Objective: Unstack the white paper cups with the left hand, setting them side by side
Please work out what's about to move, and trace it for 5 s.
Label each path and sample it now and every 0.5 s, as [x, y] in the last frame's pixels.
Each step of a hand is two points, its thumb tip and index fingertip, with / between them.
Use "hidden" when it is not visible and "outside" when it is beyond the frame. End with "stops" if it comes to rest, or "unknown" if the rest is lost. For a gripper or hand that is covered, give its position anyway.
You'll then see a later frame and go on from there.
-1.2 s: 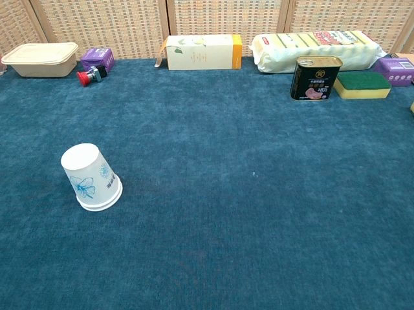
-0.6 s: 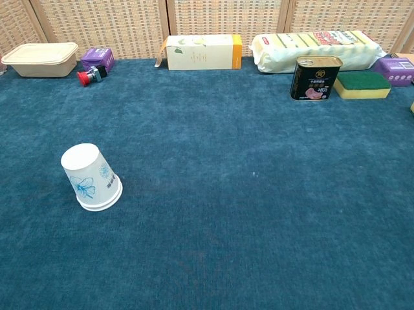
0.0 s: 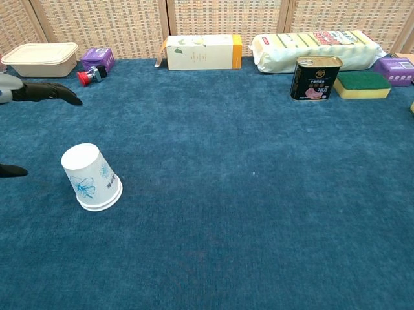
white paper cup with blue flower: [91, 178] [91, 178] [91, 178] [91, 178] [88, 175] [85, 164] [85, 156] [75, 141] [42, 124] [24, 144] [42, 176]
white paper cup with blue flower: [92, 181] [92, 181] [92, 181] [92, 181] [90, 179] [89, 169] [94, 167] [107, 185] stops
left robot hand: [27, 172]/[82, 104] [57, 177]/[101, 126] [62, 179]/[100, 139] [66, 176]/[97, 145] [65, 172]/[91, 145] [60, 161]/[86, 133] [58, 152]/[86, 122] [44, 135]/[74, 105] [14, 117]/[37, 86] [3, 138]/[18, 109] [12, 171]/[41, 144]

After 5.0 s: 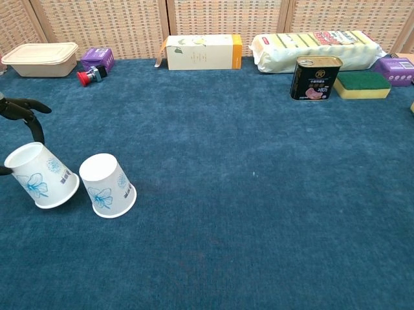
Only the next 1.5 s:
white paper cup with blue flower: [42, 176] [57, 178] [62, 182] [63, 181]
left robot hand: [12, 171]/[41, 144] [29, 169]/[62, 130] [30, 166]/[73, 108] outside

